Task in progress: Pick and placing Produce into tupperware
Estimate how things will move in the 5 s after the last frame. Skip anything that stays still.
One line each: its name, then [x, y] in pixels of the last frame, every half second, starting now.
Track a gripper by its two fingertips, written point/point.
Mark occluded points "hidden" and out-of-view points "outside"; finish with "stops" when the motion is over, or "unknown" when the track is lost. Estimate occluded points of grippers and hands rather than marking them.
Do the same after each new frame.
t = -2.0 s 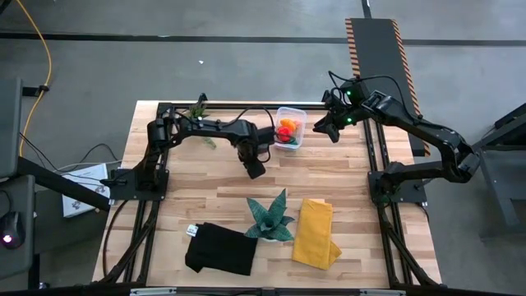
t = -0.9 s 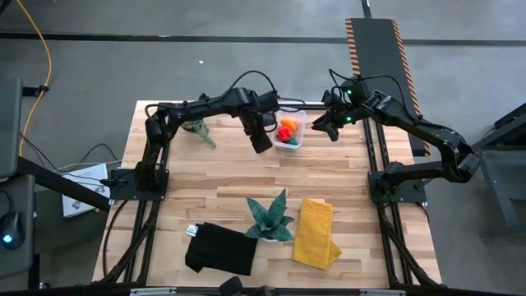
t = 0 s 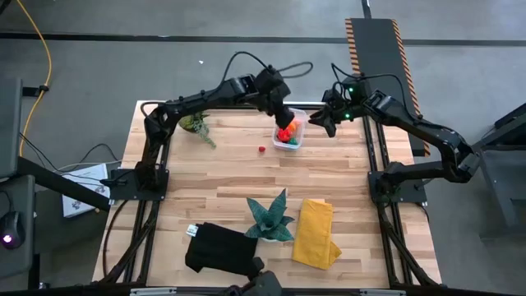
dark red cherry: hidden hidden hidden [308, 86] [308, 86] [308, 86] [308, 86] [308, 86] [303, 94] [292, 110] [286, 115]
robot's left gripper: [290, 115]/[291, 117] [304, 97]/[305, 97] [307, 87]/[308, 87] [308, 87]/[309, 87] [308, 87]/[309, 87] [308, 86]/[309, 86] [308, 86]/[309, 86] [309, 83]/[313, 83] [303, 44]/[306, 45] [286, 13]/[284, 18] [267, 38]/[264, 42]
robot's right gripper: [309, 122]/[310, 118] [305, 112]/[307, 108] [305, 99]/[307, 95] [305, 95]/[307, 91] [305, 95]/[307, 91] [305, 94]/[307, 91] [306, 93]/[306, 93] [306, 93]/[306, 93] [304, 99]/[304, 99] [294, 119]/[294, 119] [290, 123]/[290, 123]

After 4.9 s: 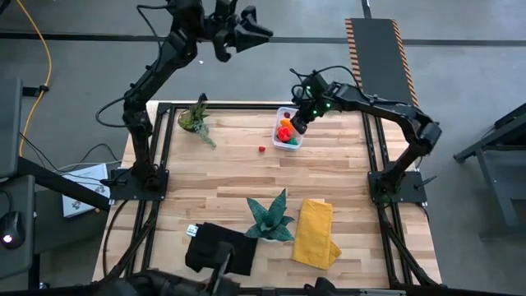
dark red cherry: [287, 115] [283, 116] [283, 118] [283, 119] [283, 121] hidden [297, 132] [297, 132] [297, 132] hidden hidden
robot's left gripper: [273, 34]/[269, 39] [235, 33]/[235, 34] [211, 63]/[211, 63] [223, 90]/[223, 90] [229, 104]/[229, 104] [230, 103]/[230, 103] [225, 108]/[225, 108] [218, 108]/[218, 108] [214, 106]/[214, 106] [208, 104]/[208, 104] [210, 106]/[210, 106]
robot's right gripper: [290, 122]/[290, 122] [288, 122]/[288, 122] [288, 125]/[288, 125] [293, 127]/[293, 127] [295, 127]/[295, 127] [293, 126]/[295, 125] [286, 127]/[289, 123] [271, 139]/[271, 134] [265, 143]/[264, 137] [262, 149]/[261, 144] [262, 148]/[261, 142]

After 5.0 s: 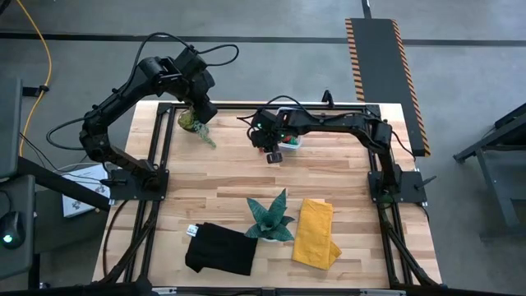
robot's right gripper: [262, 148]/[261, 142] [250, 142]/[249, 137] [258, 142]/[257, 137] [257, 146]/[256, 141] [259, 146]/[258, 141] [258, 147]/[256, 139] [259, 149]/[257, 141] [264, 149]/[262, 141] stops

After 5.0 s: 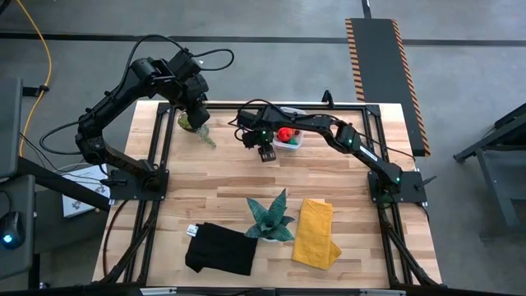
robot's left gripper: [203, 112]/[203, 112] [203, 112]/[203, 112] [203, 112]/[203, 112] [203, 112]/[203, 112] [203, 112]/[203, 112] [203, 112]/[203, 112] [203, 112]/[203, 112] [203, 112]/[203, 112] [203, 112]/[203, 112] [198, 107]/[198, 107] [197, 94]/[197, 94]

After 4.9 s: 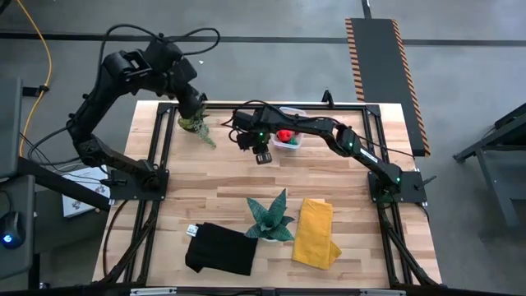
small red strawberry: hidden hidden hidden hidden hidden [288, 94] [287, 107] hidden hidden hidden hidden
robot's right gripper: [257, 152]/[256, 148] [257, 147]/[256, 143] [265, 130]/[265, 126] [274, 124]/[275, 120] [284, 104]/[285, 100] [289, 97]/[290, 93] [286, 115]/[287, 112] [291, 121]/[293, 117] stops

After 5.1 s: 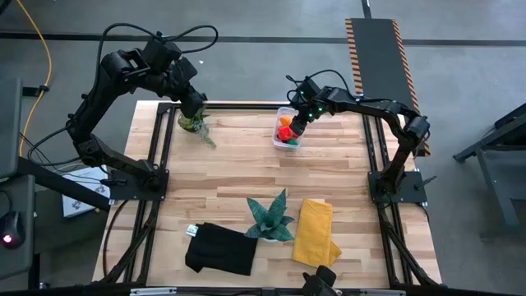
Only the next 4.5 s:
robot's left gripper: [202, 99]/[202, 99] [168, 78]/[168, 78] [143, 105]/[143, 105] [171, 113]/[171, 113] [185, 114]/[185, 114] [200, 131]/[200, 131] [204, 145]/[204, 145] [213, 164]/[213, 164] [213, 173]/[213, 173] [214, 173]/[214, 174]
robot's right gripper: [292, 125]/[296, 119] [292, 110]/[295, 104] [324, 93]/[325, 87] [315, 116]/[312, 111] [309, 128]/[307, 123] [307, 129]/[306, 125] [306, 131]/[306, 127] [306, 136]/[306, 131] [310, 139]/[308, 134] [335, 136]/[335, 135]

